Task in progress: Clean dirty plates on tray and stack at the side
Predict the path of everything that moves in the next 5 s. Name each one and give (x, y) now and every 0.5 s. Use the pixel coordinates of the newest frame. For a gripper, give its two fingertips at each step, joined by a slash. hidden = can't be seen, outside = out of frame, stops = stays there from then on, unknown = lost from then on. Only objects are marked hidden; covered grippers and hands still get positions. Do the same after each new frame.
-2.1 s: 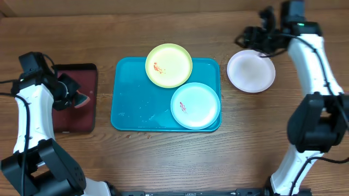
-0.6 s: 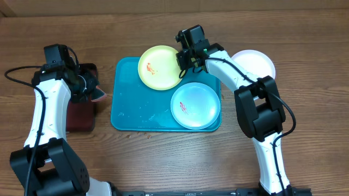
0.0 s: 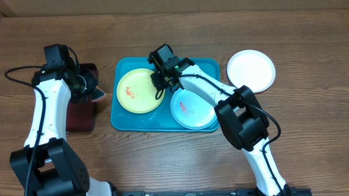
pink and dark sponge: (98, 95) (101, 94) (115, 90) (134, 89) (142, 93) (140, 97) (125, 98) (143, 95) (131, 104) (136, 98) (142, 91)
robot's left gripper: (92, 87)/(92, 87) (93, 87)/(93, 86) (115, 80)/(115, 80) (133, 83)/(134, 83) (143, 88)/(143, 88) (135, 91)/(135, 91) (121, 91)/(121, 91) (144, 88)/(144, 88) (128, 98)/(128, 98) (120, 81)/(120, 81) (145, 84)/(145, 84)
robot's right gripper: (156, 82)/(162, 79) (158, 79)/(160, 77) (163, 87)/(164, 86) (165, 90)/(165, 90) stops

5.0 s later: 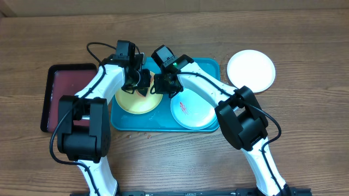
pink and dark sponge: (143, 90) (141, 99) (133, 94) (139, 91) (142, 96) (128, 91) (136, 85) (148, 87) (146, 92) (138, 98) (134, 102)
robot's left gripper: (145, 85)/(146, 85) (145, 101)/(145, 101) (124, 85)/(125, 85) (142, 75)/(142, 75) (144, 92)/(144, 92) (114, 87)/(115, 87) (139, 78)/(139, 78) (150, 81)/(150, 81) (143, 87)/(144, 87) (117, 88)/(117, 88) (134, 98)/(135, 98)

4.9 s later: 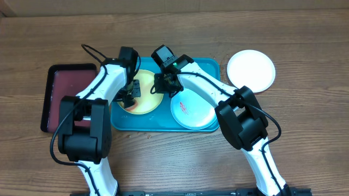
yellow plate: (140, 91) (142, 91) (142, 91) (142, 91) (140, 86) (137, 79) (144, 72) (156, 64) (169, 57) (208, 51) (235, 57)
pink and dark sponge: (130, 103) (149, 97) (136, 96) (106, 78) (93, 84) (86, 99) (82, 104) stops
robot's left gripper: (128, 99)/(128, 99) (151, 90)/(151, 90) (135, 88)/(135, 88) (101, 64)/(102, 64) (74, 91)/(74, 91) (76, 98)/(76, 97) (76, 98)/(76, 97) (76, 97)/(76, 97) (76, 97)/(76, 97) (77, 96)/(77, 95) (78, 95)/(79, 95)
robot's right gripper: (164, 89)/(164, 89) (166, 89)/(166, 89) (166, 88)/(166, 88) (167, 88)/(167, 88) (169, 86)/(169, 86) (156, 71)/(157, 71) (152, 60)/(152, 60) (153, 59)/(153, 59) (180, 56)/(180, 56) (238, 51)/(238, 51) (264, 67)/(264, 67)

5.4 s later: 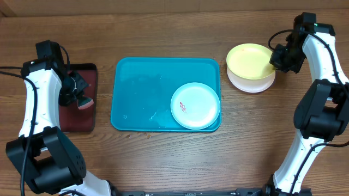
yellow plate: (251, 62) (251, 69) stops
light blue plate: (195, 106) (195, 106) (195, 106) (195, 106) (195, 106) (189, 102) (177, 94) (167, 91) (159, 90) (155, 89) (155, 89)
robot's left gripper: (78, 95)/(79, 95) (78, 95)/(79, 95) (78, 95)/(79, 95) (78, 95)/(79, 95) (78, 94)/(78, 94) (78, 94)/(79, 94) (78, 94)/(79, 94) (74, 85)/(74, 85) (71, 93)/(71, 93) (68, 101)/(78, 92) (69, 94)/(71, 92)
robot's right gripper: (274, 69)/(274, 69) (271, 72)/(275, 74) (223, 77)/(229, 77) (202, 86)/(208, 82) (207, 93)/(214, 89) (210, 98)/(214, 96) (200, 91)/(200, 91) (185, 86)/(185, 86) (178, 87)/(178, 87) stops

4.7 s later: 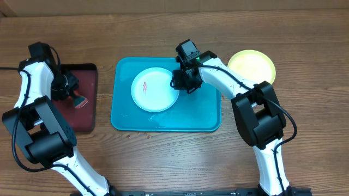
pink and dark sponge: (80, 101) (81, 101) (81, 104) (81, 104) (81, 104) (81, 104) (81, 103) (78, 103) (78, 100) (79, 99) (98, 88)
robot's left gripper: (67, 94)/(72, 89) (72, 95)/(72, 95) (72, 97)/(72, 97) (72, 98)/(74, 97) (70, 103)/(79, 95) (69, 102)/(79, 94) (74, 102)/(78, 98) (70, 101)/(73, 99) (67, 90)/(67, 90) (76, 96)/(76, 96) (72, 78)/(72, 78)

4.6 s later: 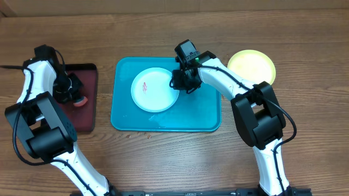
light blue plate: (155, 89) (151, 91) (148, 91) (149, 91) (149, 91) (149, 91) (149, 91) (148, 91) (147, 91) (148, 94) (146, 94)
pink and dark sponge: (80, 100) (101, 86) (120, 79) (134, 86) (148, 93) (152, 94) (146, 94) (134, 94) (138, 89) (155, 95) (131, 95)
robot's left gripper: (76, 96)/(76, 96) (79, 77)/(79, 77) (132, 71)/(132, 71) (155, 84)/(155, 84) (148, 89)/(153, 88) (148, 84)/(152, 83) (149, 88)/(150, 87) (131, 90)/(131, 90) (139, 82)/(139, 82) (158, 89)/(158, 89) (125, 91)/(125, 91)
robot's right gripper: (178, 87)/(178, 87) (173, 87)/(173, 87) (172, 88)/(172, 88) (172, 88)/(172, 88) (172, 88)/(172, 88) (172, 88)/(172, 88) (172, 88)/(172, 88) (172, 89)/(172, 89) (171, 89)/(171, 89) stops

